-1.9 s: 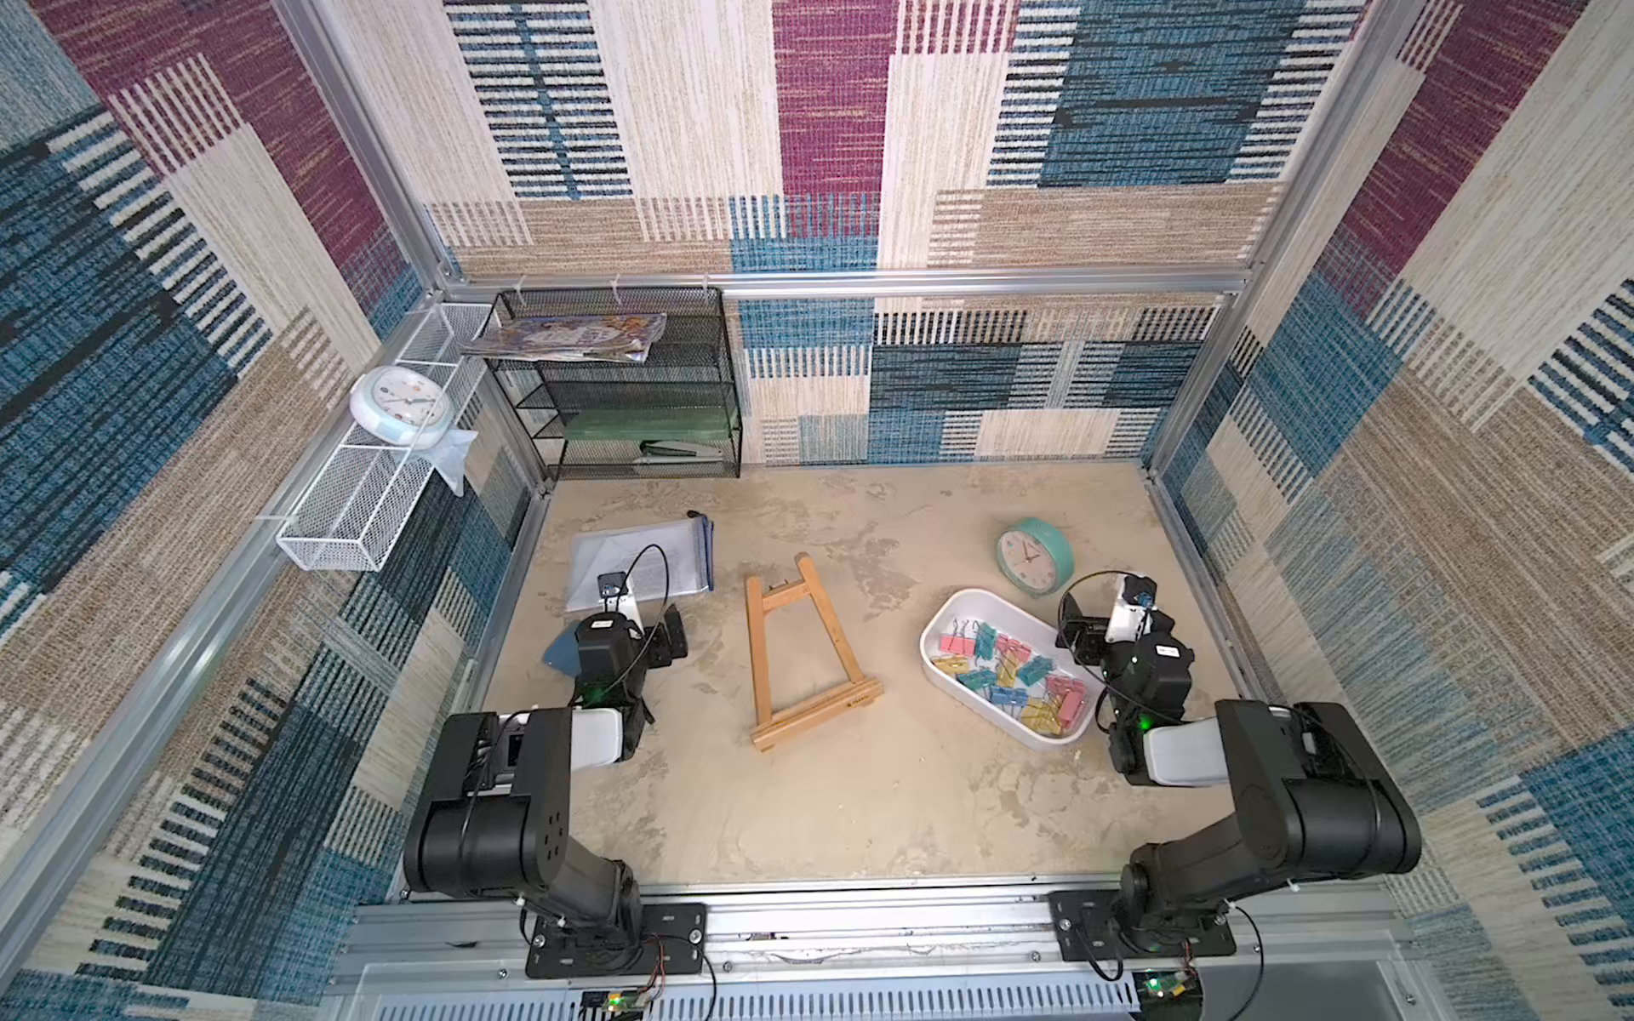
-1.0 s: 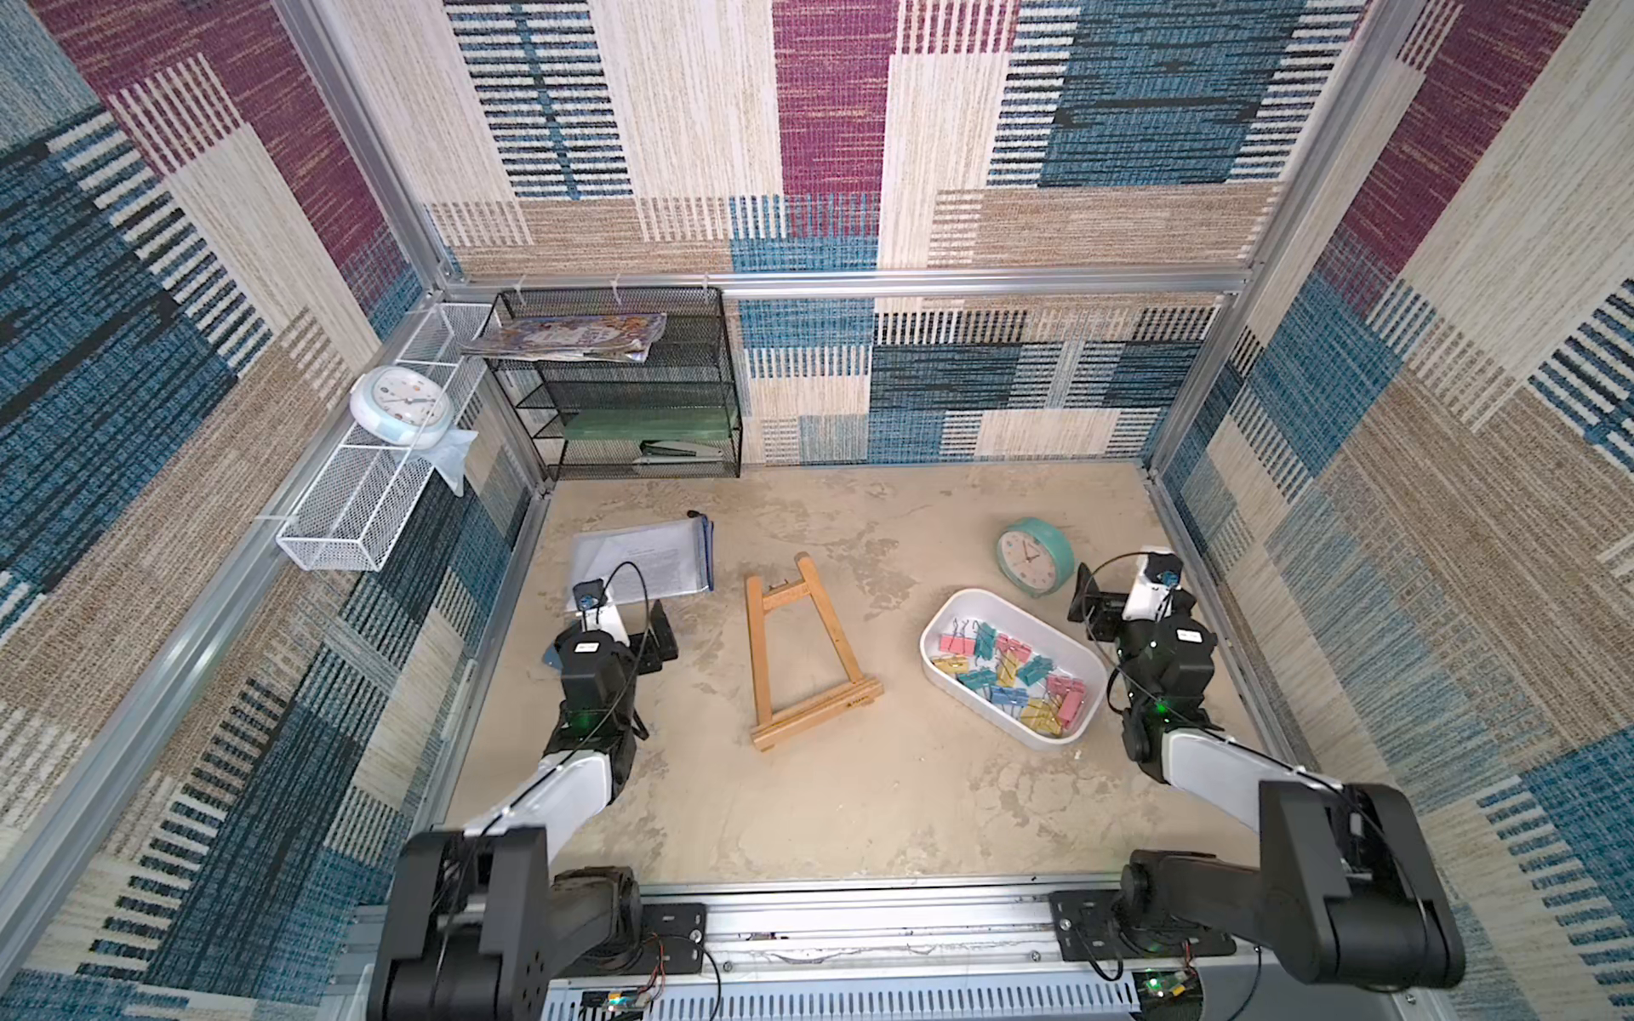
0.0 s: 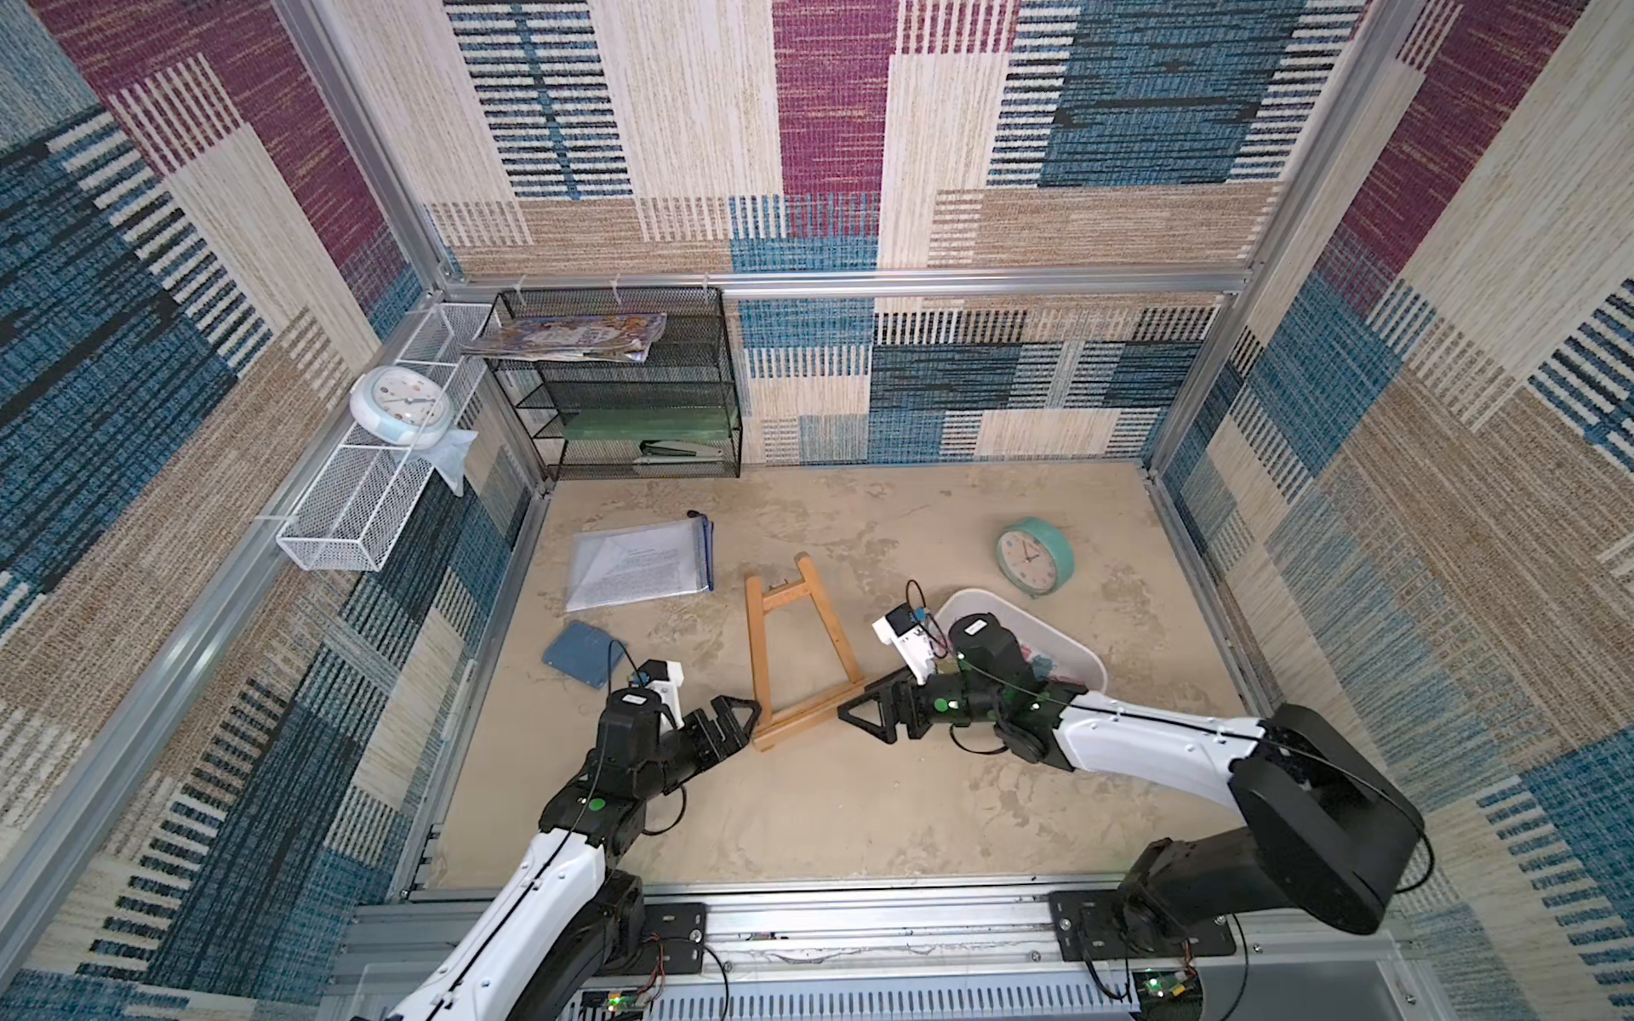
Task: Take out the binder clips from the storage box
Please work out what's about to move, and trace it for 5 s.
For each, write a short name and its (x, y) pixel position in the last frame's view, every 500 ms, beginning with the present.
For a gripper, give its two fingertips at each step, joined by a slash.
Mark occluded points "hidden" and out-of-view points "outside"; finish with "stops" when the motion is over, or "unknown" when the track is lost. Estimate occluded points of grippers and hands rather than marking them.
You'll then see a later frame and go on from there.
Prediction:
wooden easel: (804, 656) (789, 638) (774, 590) (784, 571) (794, 552) stops
white storage box: (1011, 669) (1011, 669) (1011, 669) (1011, 669) (1011, 669) (1014, 664) (1002, 657) (946, 675) (889, 700) (842, 698) (831, 692)
pink binder clip: hidden hidden hidden hidden (1062, 689) (1063, 684) (1052, 674) (998, 674) (934, 680) (885, 673) (876, 670)
pink binder clip: hidden hidden (1070, 704) (1070, 704) (1070, 704) (1070, 701) (1058, 692) (1009, 692) (949, 696) (900, 689) (891, 685)
teal binder clip: (1034, 671) (1034, 671) hidden hidden (1034, 671) (1036, 668) (1024, 660) (965, 669) (901, 686) (852, 683) (844, 678)
yellow binder clip: hidden hidden (1042, 715) (1042, 715) (1042, 715) (1040, 710) (1028, 702) (986, 712) (934, 719) (887, 714) (877, 710)
robot's left gripper: (716, 734)/(758, 707) (732, 747)/(782, 728) (749, 700)/(798, 677) (788, 629)/(833, 608) (789, 634)/(835, 613) (794, 660)/(844, 647) (810, 663)/(862, 657) (773, 652)/(832, 649) (702, 667)/(767, 658) (703, 691)/(766, 679) (727, 700)/(787, 681)
robot's right gripper: (841, 710)/(867, 691) (796, 717)/(826, 699) (787, 649)/(823, 636) (855, 581)/(899, 575) (1058, 617)/(1110, 645) (1097, 679)/(1111, 691) (1099, 674)/(1105, 677) (1025, 661)/(1030, 663) (955, 662)/(960, 661) (896, 651)/(901, 649) (899, 649)/(904, 649)

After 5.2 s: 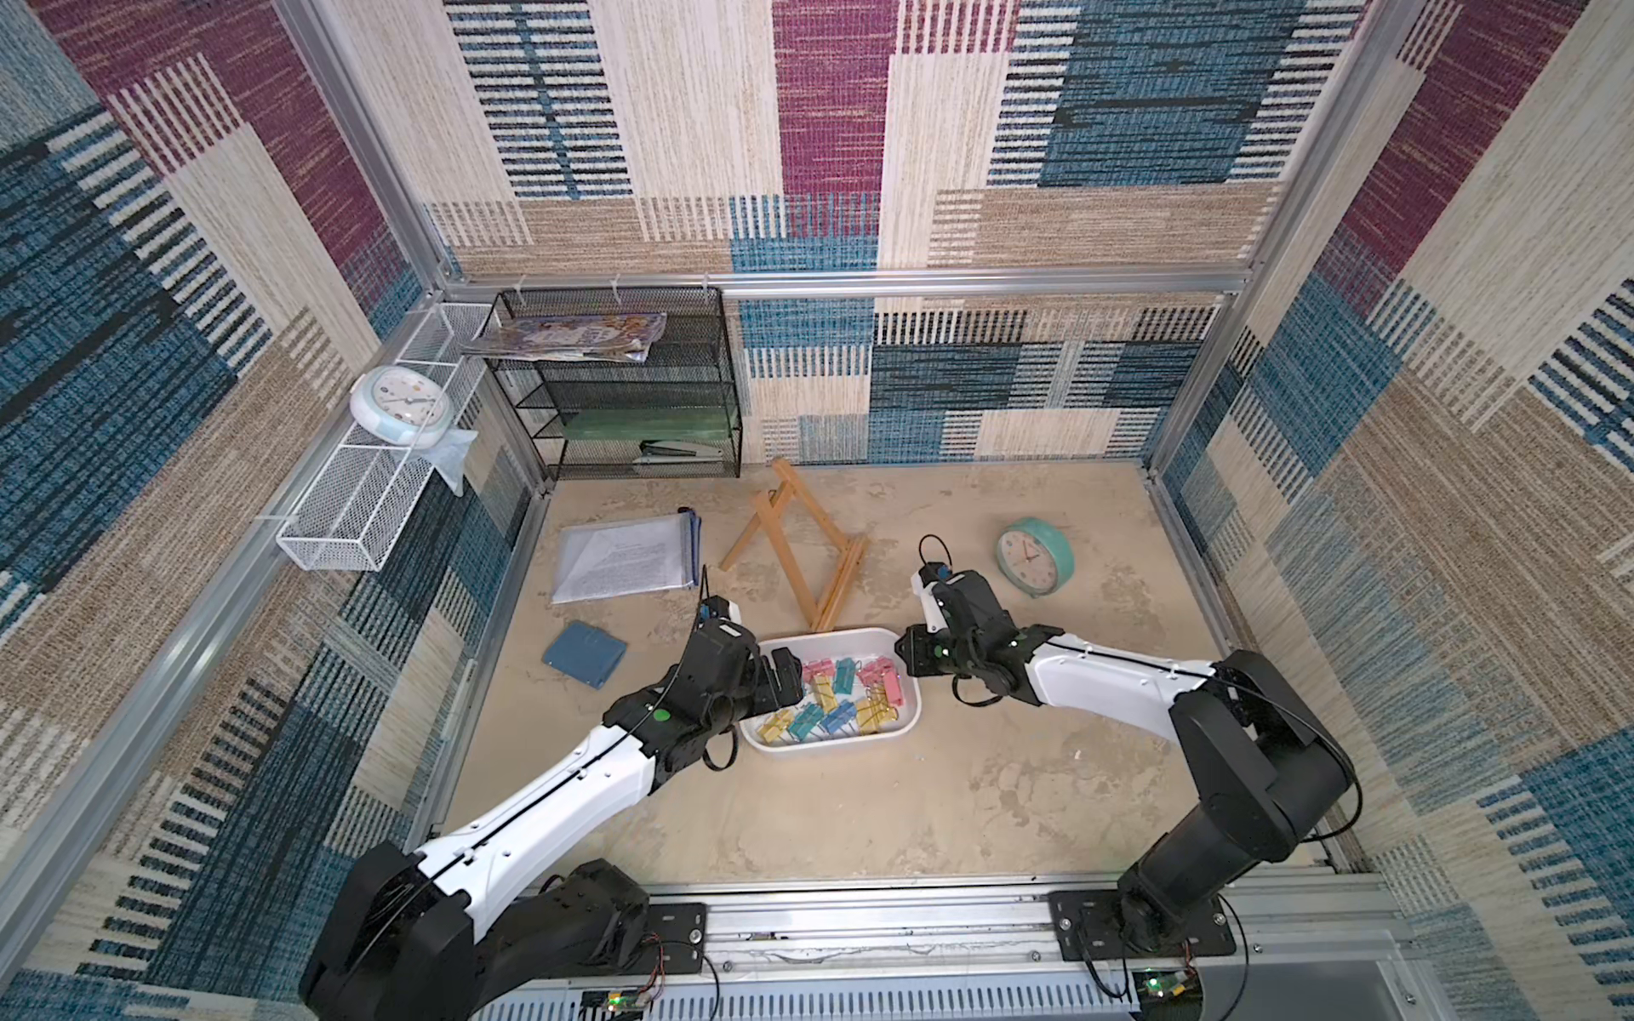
robot's left gripper: (738, 683)/(799, 666) (758, 676)/(814, 662) (790, 674)/(839, 664) (790, 672)/(841, 662) (786, 674)/(838, 665) (794, 664)/(846, 655) (838, 662)/(894, 660) (815, 666)/(872, 662) (793, 662)/(852, 656) stops
robot's right gripper: (896, 647)/(904, 647) (892, 636)/(905, 634) (894, 664)/(903, 662) (893, 672)/(898, 671) (893, 674)/(896, 673) (912, 645)/(915, 644) (990, 629)/(993, 629) (967, 626)/(970, 625) (955, 654)/(955, 651) (939, 655)/(940, 649) (938, 652)/(942, 633)

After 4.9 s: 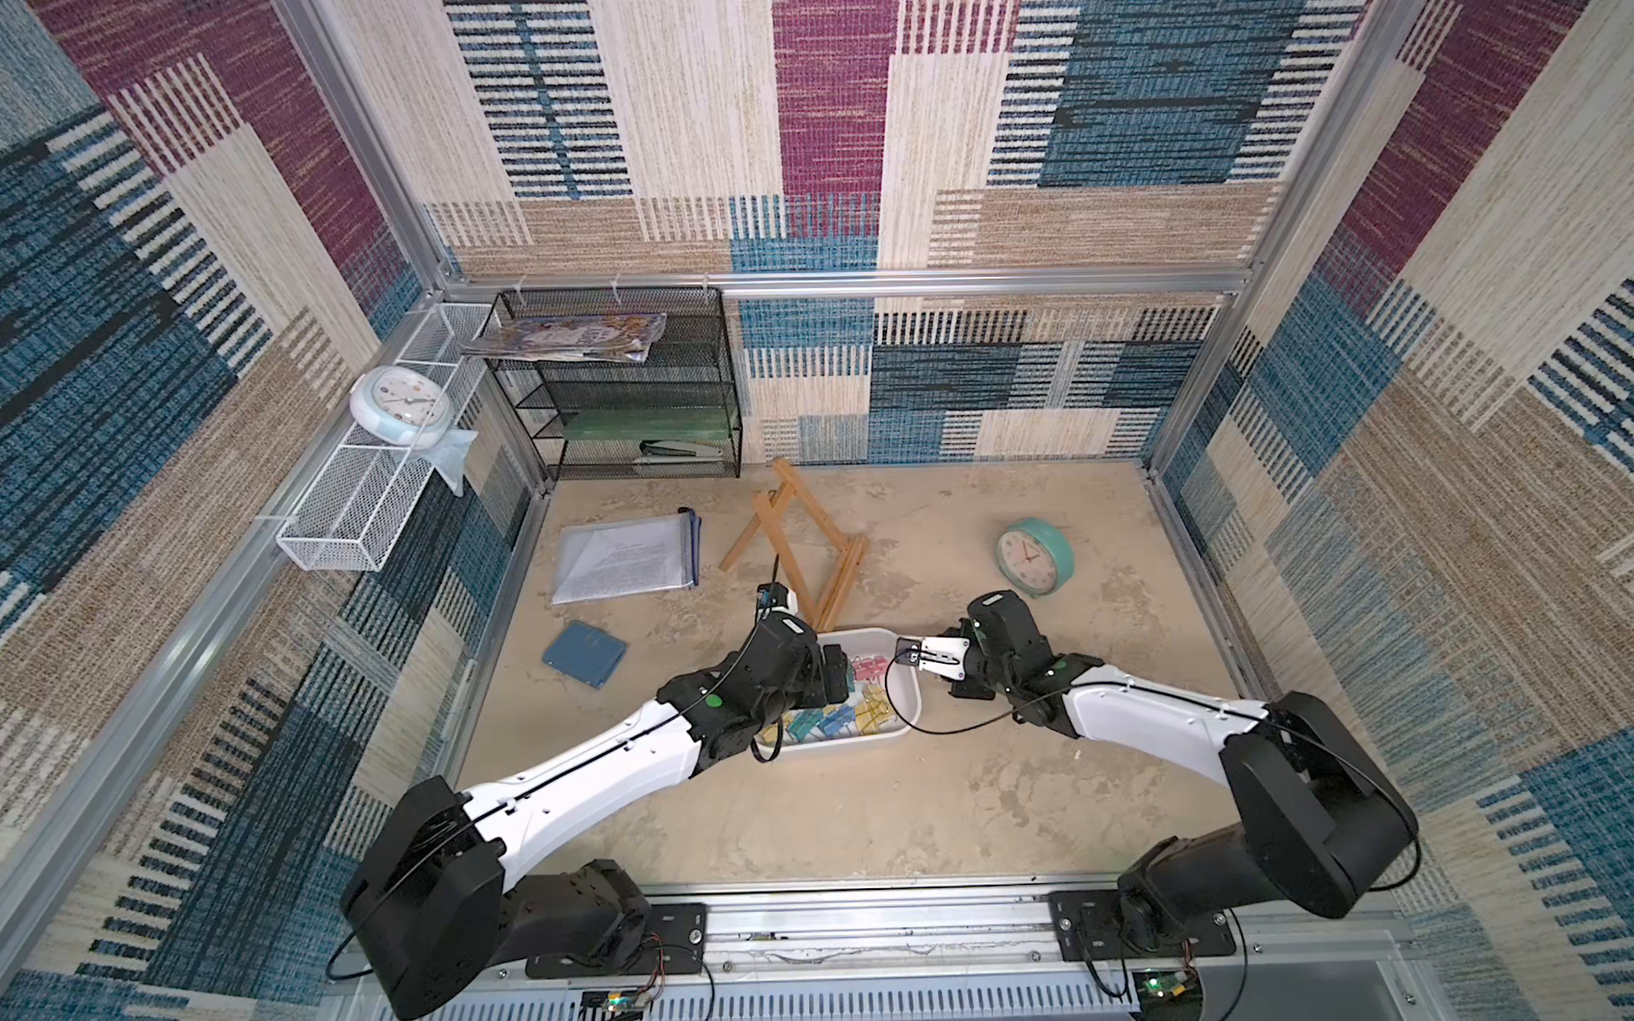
robot's left gripper: (785, 666)/(846, 660) (809, 654)/(867, 650) (805, 665)/(862, 657) (808, 664)/(866, 656) (806, 662)/(864, 655) (794, 668)/(854, 660) (793, 664)/(852, 656) (791, 666)/(850, 658) (790, 666)/(850, 658) (792, 665)/(851, 657) (820, 654)/(878, 646)
robot's right gripper: (938, 655)/(941, 638) (932, 613)/(946, 600) (877, 657)/(890, 663) (872, 661)/(884, 671) (872, 655)/(883, 664) (877, 664)/(889, 676) (873, 669)/(882, 679) (880, 663)/(891, 674) (884, 664)/(886, 666) (887, 653)/(889, 655) (925, 618)/(927, 620)

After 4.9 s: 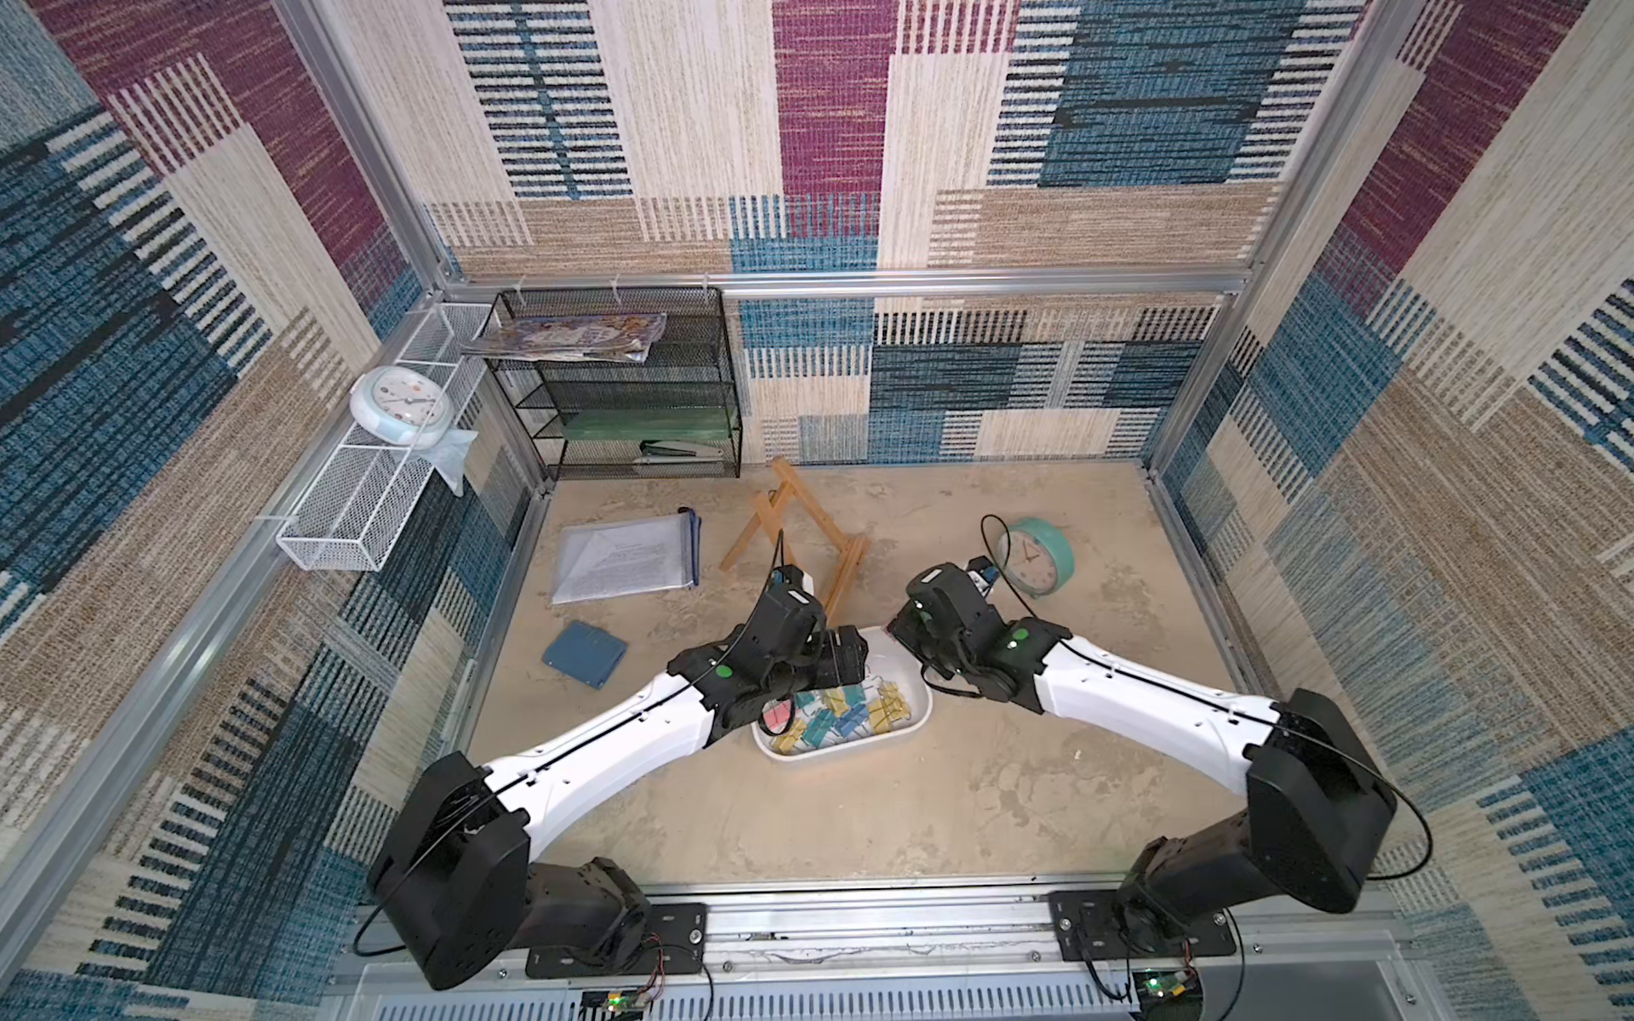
robot's left gripper: (808, 657)/(866, 649) (890, 657)/(950, 656) (901, 661)/(961, 661) (893, 665)/(954, 665) (892, 665)/(953, 665) (851, 657)/(915, 657) (799, 663)/(864, 659) stops
robot's right gripper: (903, 620)/(906, 622) (1024, 655)/(1026, 657) (1006, 661)/(1007, 664) (992, 654)/(993, 660) (995, 654)/(1001, 680) (980, 609)/(997, 625) (867, 625)/(885, 626) (846, 656)/(866, 655) (848, 670)/(867, 669) (857, 674)/(859, 673) (859, 656)/(861, 656)

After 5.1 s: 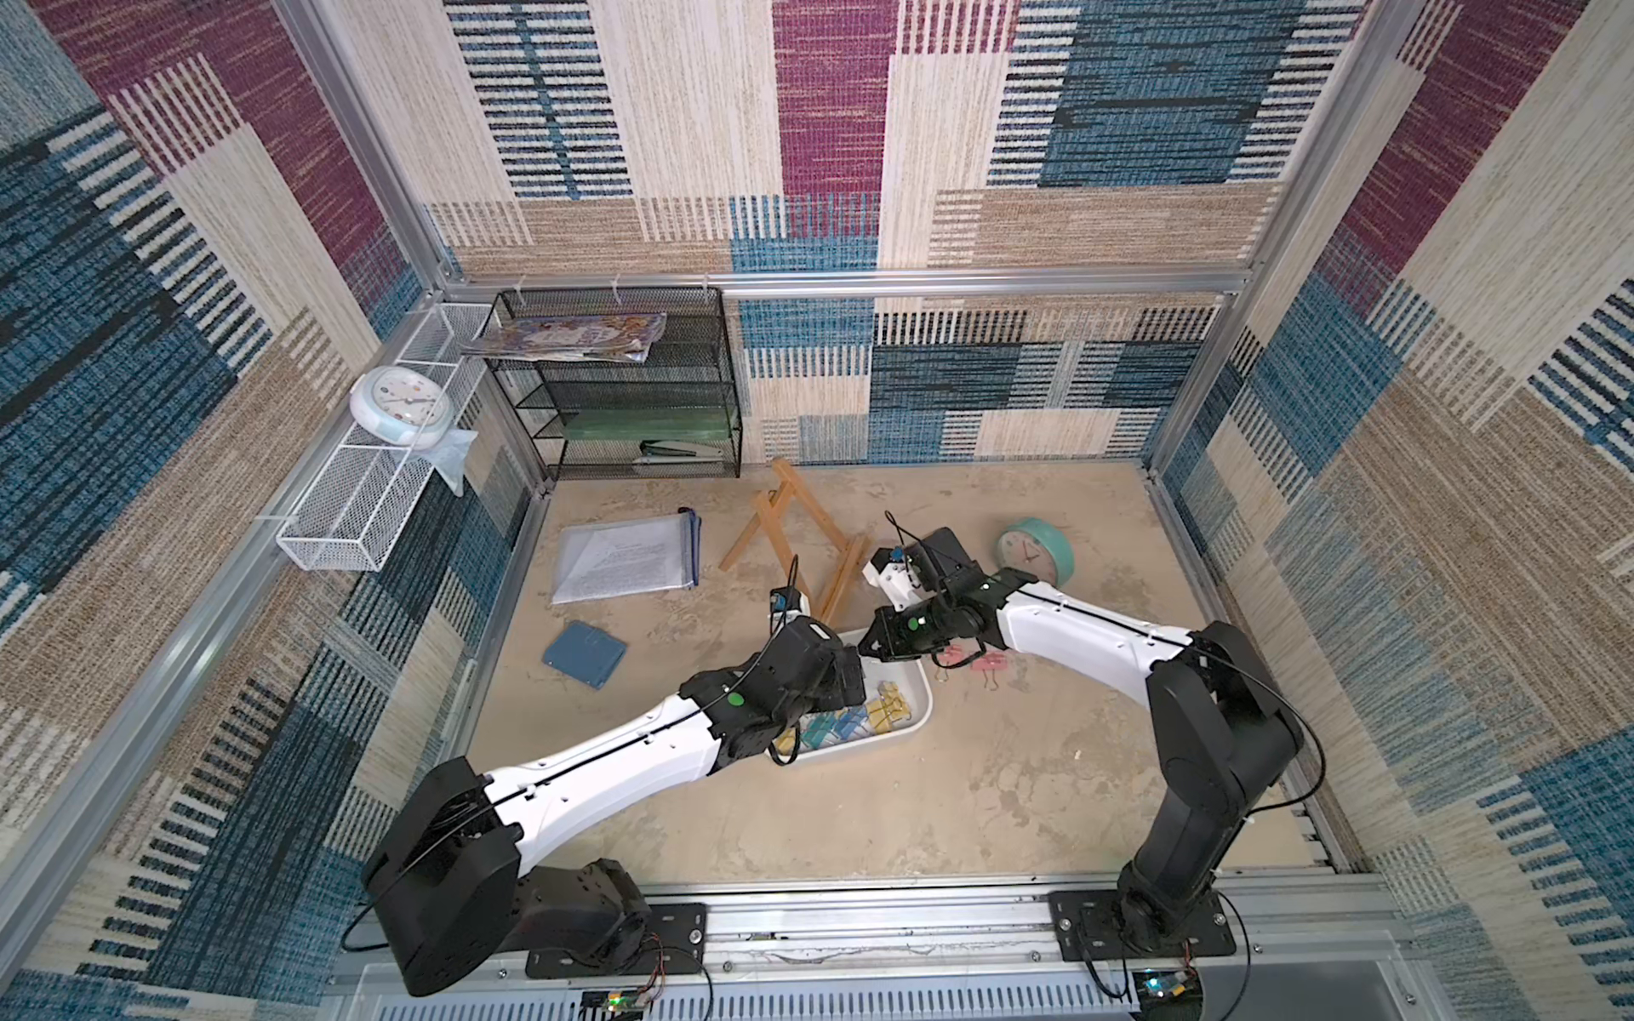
teal binder clip: hidden (906, 615) (978, 628) (1016, 657) (1031, 669) stops
robot's left gripper: (794, 672)/(859, 663) (816, 651)/(879, 644) (891, 647)/(954, 651) (932, 661)/(995, 672) (928, 665)/(992, 676) (922, 668)/(986, 679) (910, 663)/(975, 675) (841, 663)/(908, 668) (735, 713)/(802, 700) (750, 702)/(806, 673) (754, 664)/(812, 638)
robot's right gripper: (859, 651)/(861, 650) (917, 610)/(920, 610) (1037, 625)/(1039, 627) (1066, 675)/(1067, 678) (1052, 667)/(1052, 670) (1040, 660)/(1042, 671) (1039, 652)/(1049, 680) (984, 595)/(1001, 605) (894, 651)/(914, 652) (890, 666)/(912, 668) (911, 663)/(940, 666)

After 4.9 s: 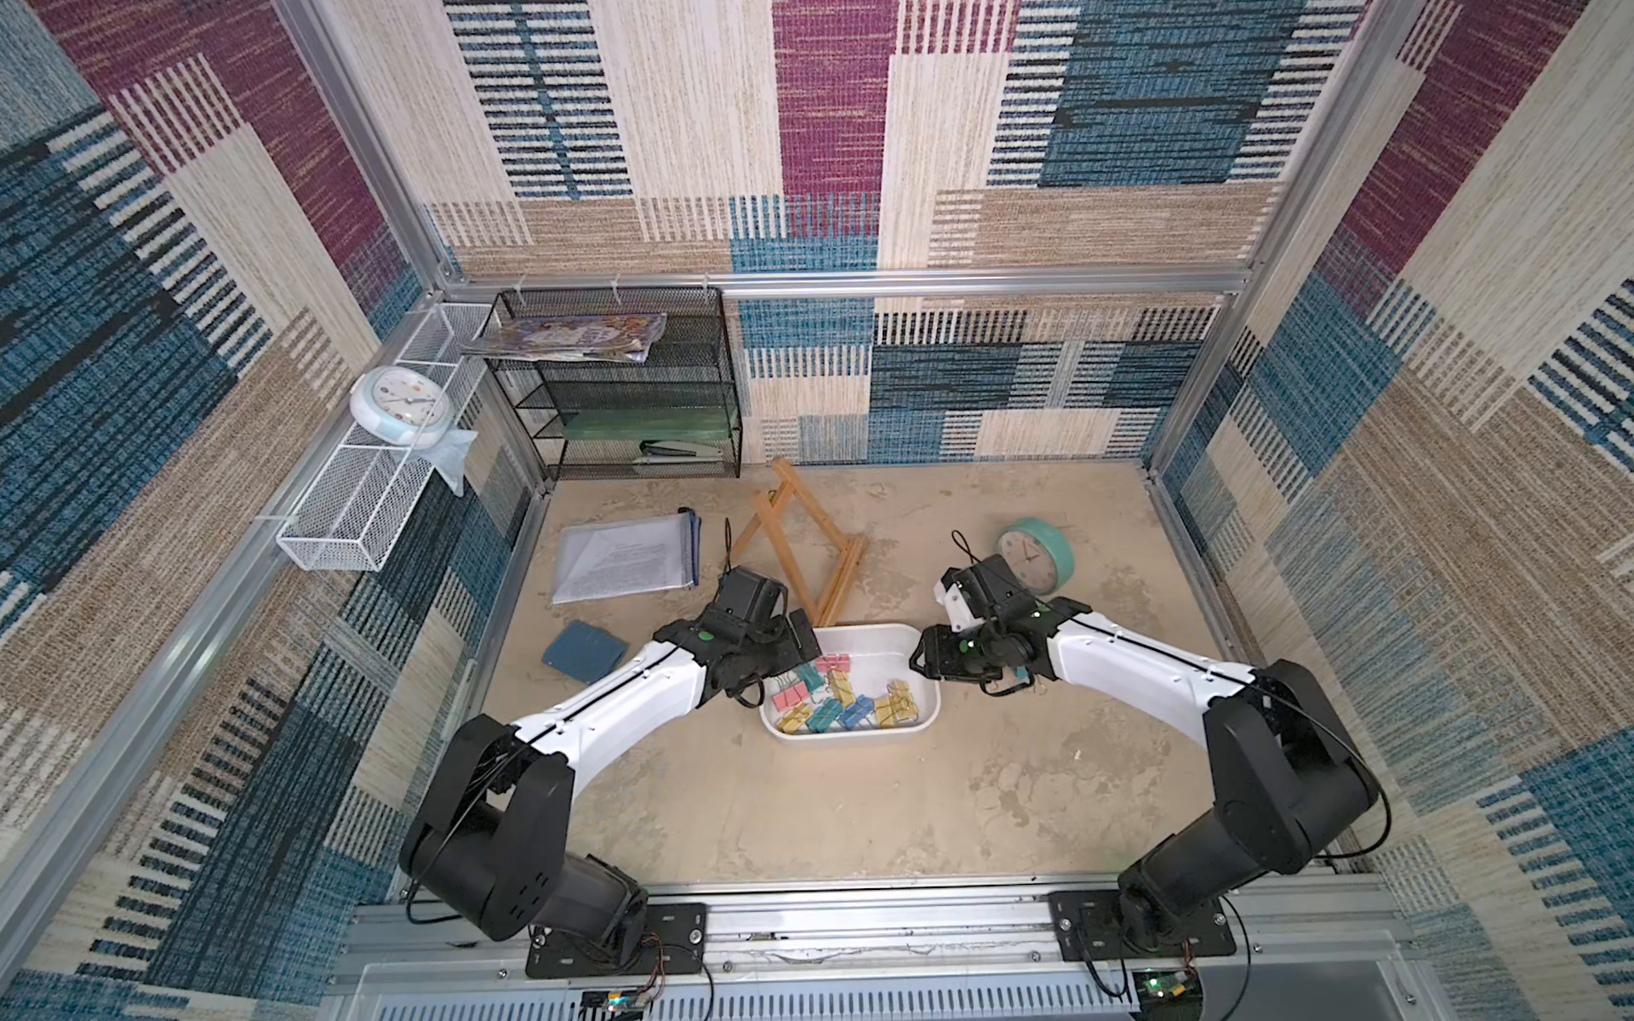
yellow binder clip: (899, 694) (899, 694) (899, 694) (899, 694) (901, 696) (912, 677) (905, 652) (850, 689) hidden hidden hidden
robot's left gripper: (759, 668)/(816, 641) (839, 656)/(873, 651) (884, 681)/(896, 679) (891, 695)/(897, 694) (895, 687)/(898, 686) (908, 672)/(910, 672) (905, 647)/(907, 647) (811, 709)/(813, 707) (717, 753)/(719, 750) (722, 785)/(723, 782) (727, 786)/(732, 775)
robot's right gripper: (911, 664)/(940, 667) (922, 659)/(952, 663) (923, 661)/(950, 668) (921, 661)/(948, 667) (923, 661)/(949, 668) (925, 661)/(951, 668) (931, 646)/(958, 651) (904, 670)/(927, 669) (901, 640)/(927, 641) (876, 646)/(904, 644) (862, 673)/(890, 668)

